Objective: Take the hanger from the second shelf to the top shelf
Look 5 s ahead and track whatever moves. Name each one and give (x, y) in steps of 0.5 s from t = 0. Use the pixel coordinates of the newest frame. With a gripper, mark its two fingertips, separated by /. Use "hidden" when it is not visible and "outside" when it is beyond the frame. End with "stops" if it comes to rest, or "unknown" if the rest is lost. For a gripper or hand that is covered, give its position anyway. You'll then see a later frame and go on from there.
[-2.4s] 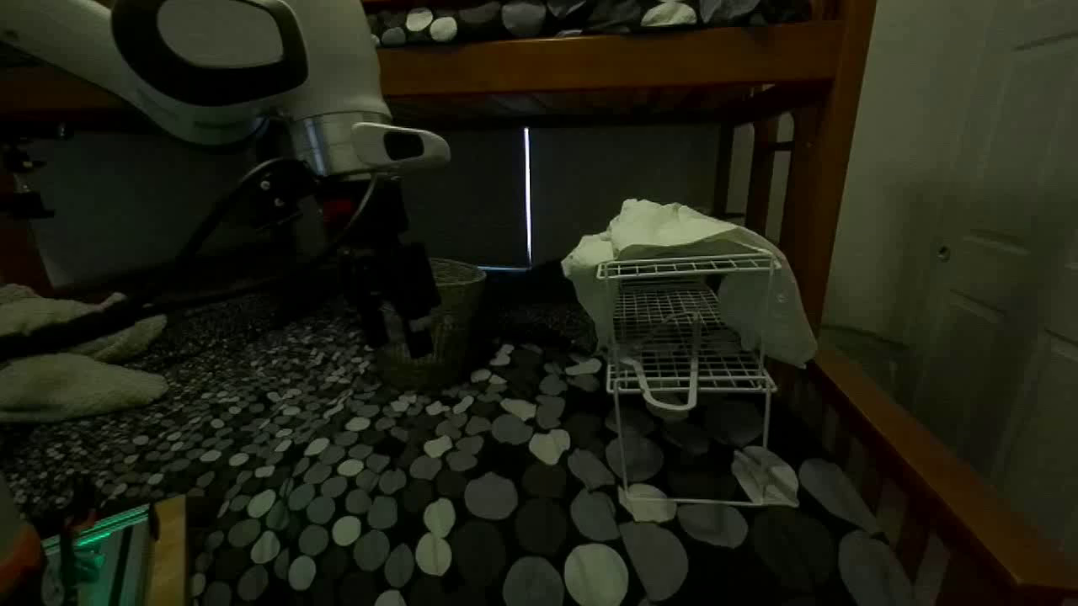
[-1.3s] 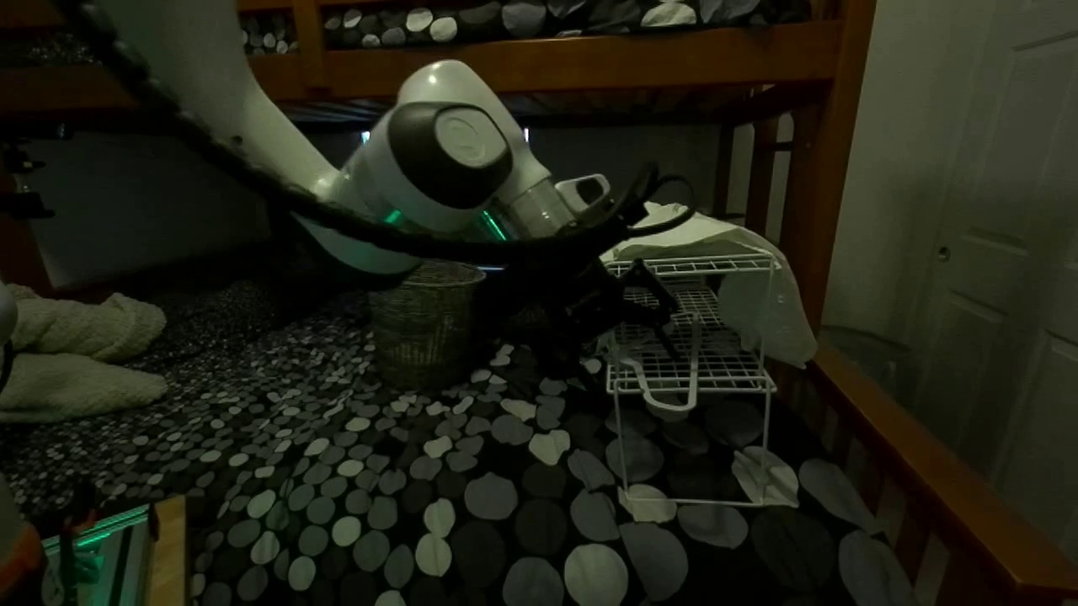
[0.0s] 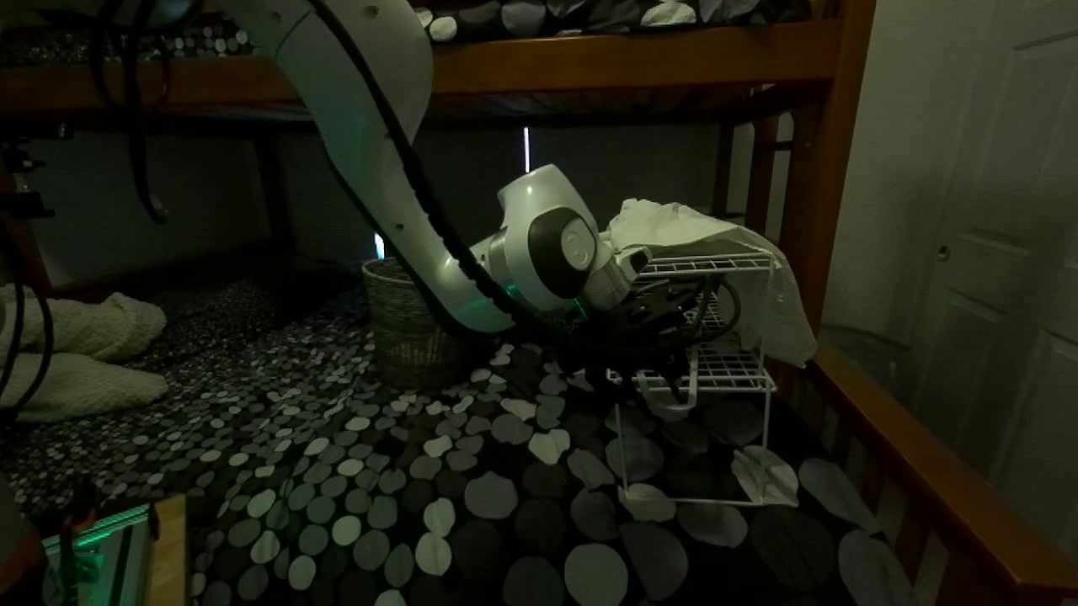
white plastic hanger: (662, 353) (669, 358) (680, 350) (687, 356) (693, 363) (691, 364) (689, 361) (698, 370) (706, 379) (720, 387) (724, 429)
black robot gripper: (642, 399)/(689, 389) (653, 400)/(669, 395) (664, 391)/(680, 384) (662, 394)/(680, 387) (660, 398)/(679, 390) (651, 396)/(669, 383) (649, 387)/(669, 372) (669, 408)/(688, 394) (686, 428)/(702, 414) (707, 429)/(725, 417) (725, 470)/(744, 455)

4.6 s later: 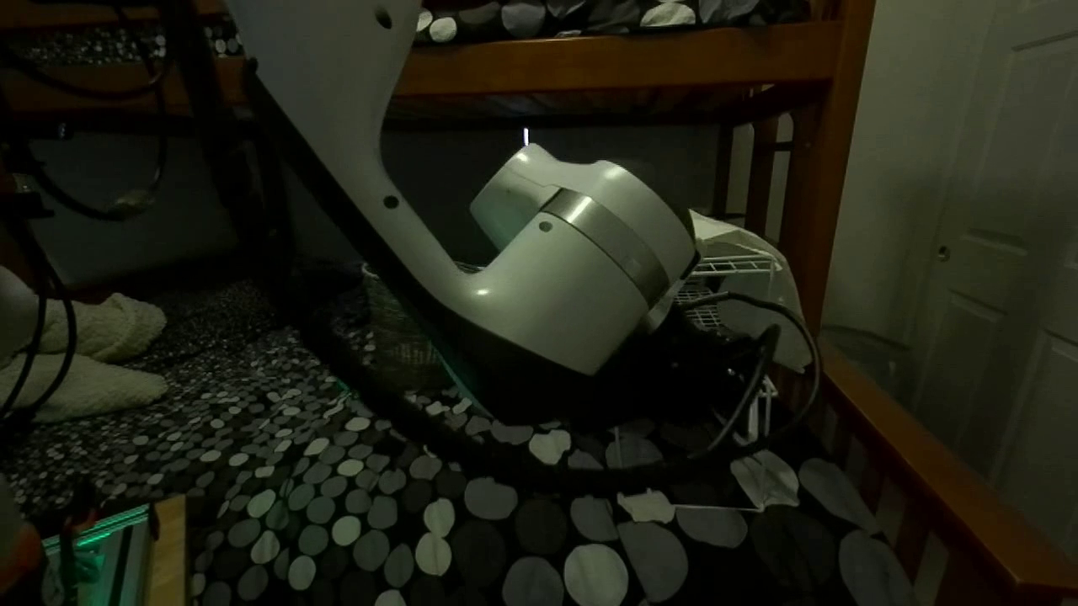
white plastic hanger: (723, 389) (724, 439) (718, 485) (711, 504) (711, 467) (811, 422) (975, 381) (905, 301) (749, 206) (785, 118) (889, 38)
black robot gripper: (711, 429)/(729, 417) (728, 481)/(747, 465) (728, 547)/(751, 530) (709, 532)/(736, 512) (680, 291)/(725, 277) outside outside outside (691, 8)/(712, 0) outside outside

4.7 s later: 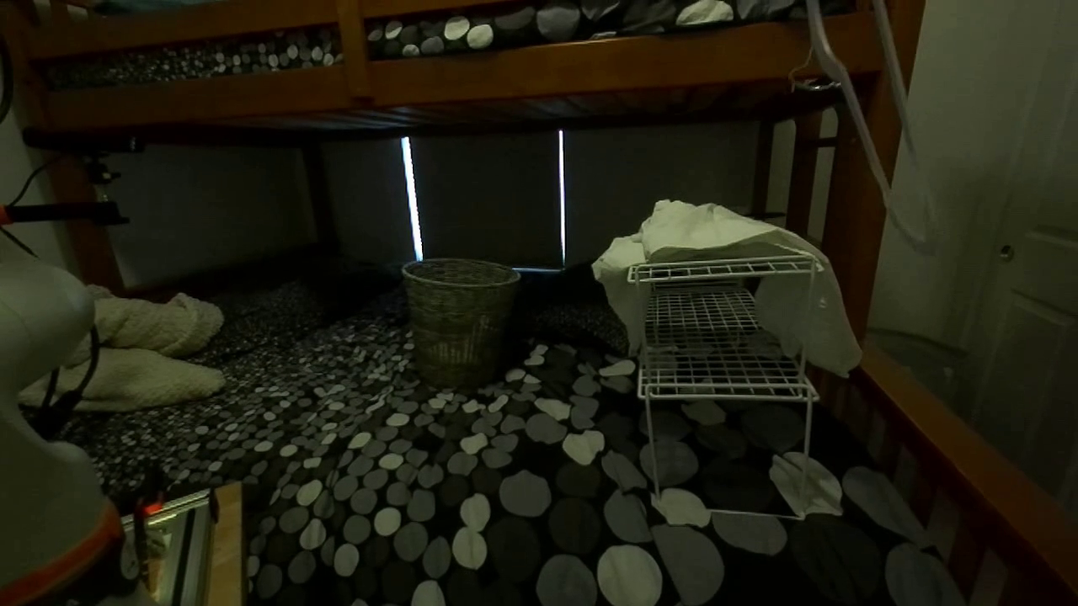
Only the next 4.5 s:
white plastic hanger: (856, 59) (919, 20) (874, 62) (822, 111) (770, 160) (738, 159) (712, 161) (723, 186) (719, 207) (715, 235)
black robot gripper: outside outside outside outside (675, 66)/(694, 56) (629, 78)/(649, 68) (591, 94)/(611, 84) (600, 134)/(618, 123) (598, 179)/(615, 168) (577, 219)/(595, 212)

